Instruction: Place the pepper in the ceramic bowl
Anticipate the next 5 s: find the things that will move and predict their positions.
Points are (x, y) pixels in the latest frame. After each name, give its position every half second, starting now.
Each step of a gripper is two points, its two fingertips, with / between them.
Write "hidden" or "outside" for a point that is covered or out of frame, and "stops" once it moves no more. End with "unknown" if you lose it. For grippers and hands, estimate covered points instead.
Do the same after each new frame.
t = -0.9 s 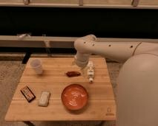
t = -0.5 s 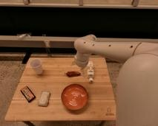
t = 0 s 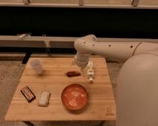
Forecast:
robot's right gripper: (84, 77)/(71, 67) (84, 77)/(71, 67) (84, 77)/(71, 67) (84, 77)/(71, 67) (84, 77)/(71, 67) (84, 77)/(71, 67) (84, 77)/(71, 67) (81, 76)/(70, 66) (80, 76)/(70, 67) (79, 79)/(69, 71) (77, 79)/(69, 73)

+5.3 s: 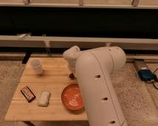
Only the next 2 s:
dark red pepper: (75, 75) (74, 75) (73, 82) (74, 88) (75, 90)
robot's right gripper: (75, 77)/(71, 74) (73, 77)/(71, 75) (70, 83)/(68, 81) (74, 93)/(68, 90) (79, 96)/(65, 87)

